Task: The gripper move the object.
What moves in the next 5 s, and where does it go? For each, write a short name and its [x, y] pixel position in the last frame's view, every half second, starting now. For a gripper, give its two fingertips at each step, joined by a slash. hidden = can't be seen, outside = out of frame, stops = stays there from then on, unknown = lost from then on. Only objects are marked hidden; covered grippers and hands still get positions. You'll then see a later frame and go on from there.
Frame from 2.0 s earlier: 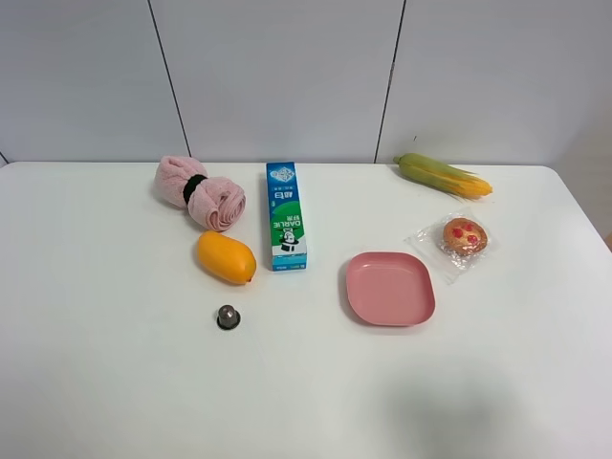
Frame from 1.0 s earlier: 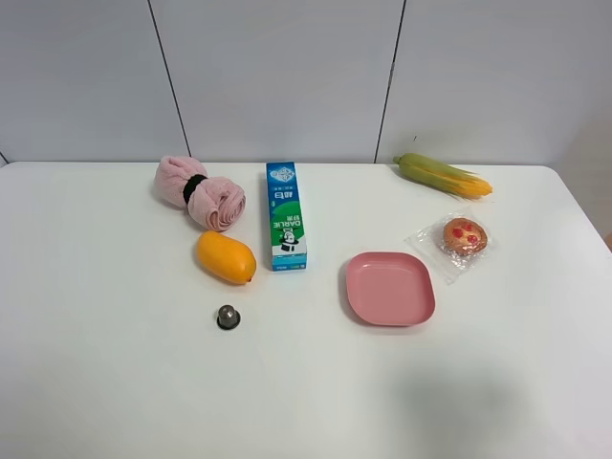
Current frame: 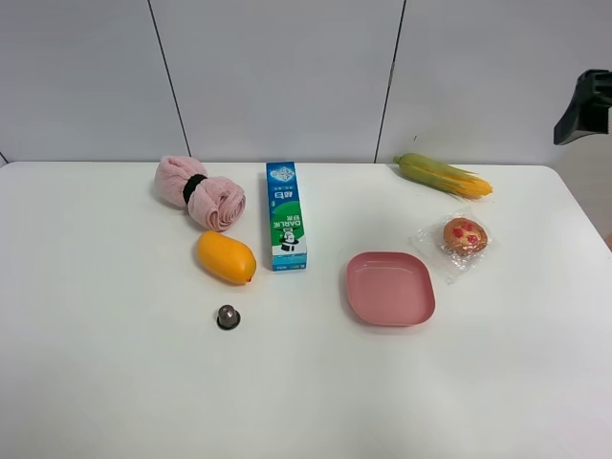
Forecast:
fruit tart in clear wrapper: [458, 241] [458, 241] [458, 241] [458, 241] [457, 242] [459, 236] [461, 211] [355, 244] [305, 308] [301, 325] [303, 328]
black robot gripper: [557, 143]/[610, 144] [501, 177]/[583, 180] [457, 198]/[524, 207] [443, 225]/[503, 234] [437, 236]/[493, 246] [446, 230]/[485, 235] [444, 208]/[491, 210] [337, 243]/[385, 224] [288, 308]/[328, 291] [285, 326]/[322, 307] [287, 331]/[324, 310]

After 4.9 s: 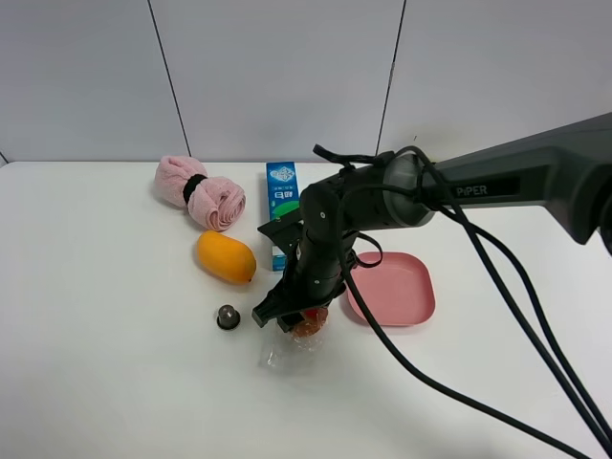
black robot gripper: [286, 330]/[323, 310] [290, 333]/[328, 312] [282, 339]/[342, 307] [279, 331]/[346, 296] [312, 280]/[343, 270] [380, 241]/[400, 243] [444, 208]/[471, 204] outside outside outside outside

